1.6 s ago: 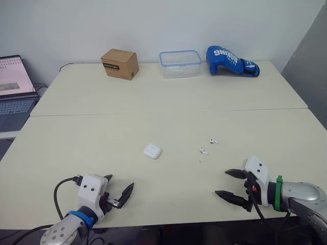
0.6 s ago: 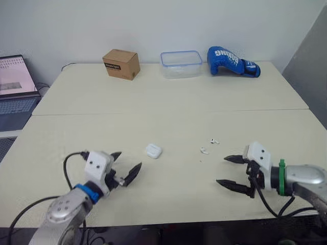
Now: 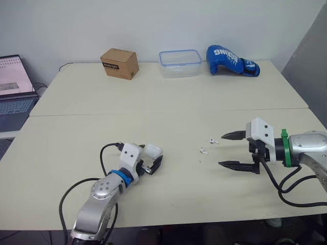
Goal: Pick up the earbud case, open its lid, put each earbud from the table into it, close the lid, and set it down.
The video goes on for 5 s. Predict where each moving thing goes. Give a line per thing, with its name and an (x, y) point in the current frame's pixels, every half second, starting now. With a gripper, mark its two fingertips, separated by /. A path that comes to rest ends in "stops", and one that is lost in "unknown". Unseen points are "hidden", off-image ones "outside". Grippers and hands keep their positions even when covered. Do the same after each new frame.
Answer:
white earbud case: (153, 151) (154, 152) (155, 152) (157, 142) (161, 118) (178, 122) (182, 120) (182, 121) (181, 121) (181, 121) (181, 125)
left gripper: (145, 145)/(163, 155) (146, 147)/(163, 155) (148, 148)/(163, 156) (151, 137)/(164, 148) (159, 109)/(167, 128) (178, 111)/(182, 133) (182, 109)/(183, 133) (183, 110)/(185, 133) (182, 110)/(185, 133) (181, 110)/(186, 134) (171, 115)/(180, 144)
right gripper: (221, 137)/(218, 163) (222, 138)/(220, 164) (223, 140)/(221, 165) (216, 136)/(213, 157) (198, 128)/(193, 138) (180, 129)/(179, 130) (173, 128)/(171, 129) (175, 127)/(173, 128) (177, 126)/(176, 127) (179, 126)/(178, 128) (179, 129)/(178, 132)

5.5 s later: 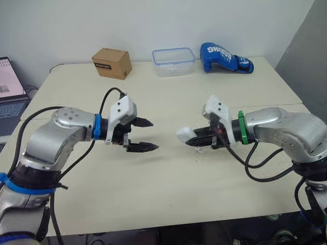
white earbud case: (186, 136) (184, 141) (179, 142) (175, 140) (175, 141) (176, 141) (175, 139) (170, 134) (166, 129) stops
left gripper: (153, 125)/(159, 147) (164, 130)/(166, 145) (171, 133)/(172, 147) (172, 134)/(174, 148) (171, 135)/(174, 149) (171, 135)/(174, 145) (171, 134)/(174, 144) (167, 132)/(170, 140) (163, 129)/(167, 136) (164, 129)/(168, 135) (165, 130)/(169, 137)
right gripper: (187, 134)/(185, 143) (186, 137)/(183, 148) (181, 137)/(179, 148) (179, 135)/(176, 146) (178, 136)/(176, 147) (178, 135)/(176, 147) (179, 132)/(177, 147) (183, 128)/(182, 144) (181, 126)/(179, 140) (177, 121)/(174, 135) (172, 120)/(169, 133)

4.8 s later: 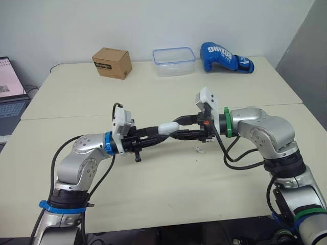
white earbud case: (169, 129) (169, 132) (165, 130) (159, 129) (160, 129) (162, 130) stops
white earbud: (200, 150) (200, 150) (200, 150) (200, 150) hidden hidden hidden hidden (223, 161) (224, 162) hidden
left gripper: (165, 129)/(169, 136) (165, 133)/(170, 140) (161, 132)/(165, 138) (156, 130)/(160, 137) (157, 131)/(161, 137) (159, 132)/(163, 138) stops
right gripper: (173, 121)/(169, 135) (172, 116)/(168, 129) (183, 113)/(179, 132) (194, 130)/(192, 151) (199, 139)/(195, 154) (202, 143)/(195, 153) (201, 146)/(197, 152) (202, 149)/(200, 153) (218, 156)/(216, 159) (228, 158)/(223, 163) (229, 157)/(224, 166)

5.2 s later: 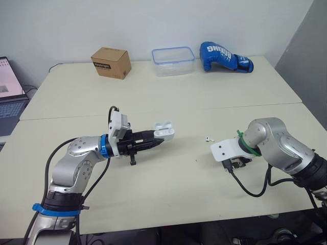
white earbud case: (164, 131) (163, 132) (163, 133) (163, 133) (162, 126) (168, 123) (169, 122) (169, 121) (170, 117) (172, 113) (173, 109)
white earbud: hidden hidden hidden hidden (198, 135) (181, 120) (173, 116) (167, 116) (165, 113) (167, 109) (169, 106)
left gripper: (160, 133)/(165, 139) (160, 134)/(165, 140) (160, 134)/(164, 141) (160, 134)/(164, 141) (159, 128)/(163, 134) (164, 124)/(168, 131) (166, 123)/(170, 130) (166, 122)/(170, 128) (167, 118)/(171, 125) (169, 114)/(173, 121) (170, 110)/(174, 117)
right gripper: (229, 157)/(225, 168) (228, 157)/(224, 168) (226, 160)/(223, 165) (226, 160)/(224, 164) (203, 139)/(202, 144) (182, 118)/(179, 122) (174, 114)/(170, 118) (168, 114)/(164, 119) (167, 111)/(162, 116) (168, 108)/(163, 112) (170, 104)/(165, 109)

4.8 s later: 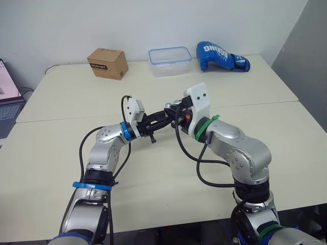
white earbud case: (173, 110) (173, 106) (172, 104) (163, 114) (164, 117) (165, 120) stops
white earbud: (168, 107) (169, 105) (168, 104) (159, 114) (160, 118) (160, 121) stops
left gripper: (170, 112)/(174, 118) (170, 108)/(174, 115) (168, 107)/(172, 114) (160, 115)/(165, 121) (161, 119)/(165, 125) (161, 122)/(166, 129) stops
right gripper: (169, 105)/(164, 110) (172, 103)/(166, 108) (177, 99)/(164, 107) (207, 113)/(205, 129) (208, 122)/(205, 136) (208, 131)/(205, 143) (209, 132)/(207, 141) (210, 132)/(208, 138) (211, 132)/(209, 136) (223, 147)/(221, 151) (229, 148)/(223, 156)

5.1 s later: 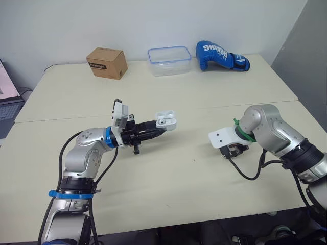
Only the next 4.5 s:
white earbud: hidden hidden hidden hidden hidden (188, 106) (180, 106) (173, 106) (172, 108) (172, 114)
right gripper: (229, 148)/(223, 157) (228, 148)/(222, 158) (227, 149)/(221, 158) (222, 149)/(219, 153) (213, 135)/(211, 140) (195, 113)/(191, 117) (181, 103)/(176, 107) (173, 103)/(168, 108) (173, 105)/(168, 110) (179, 102)/(162, 116)

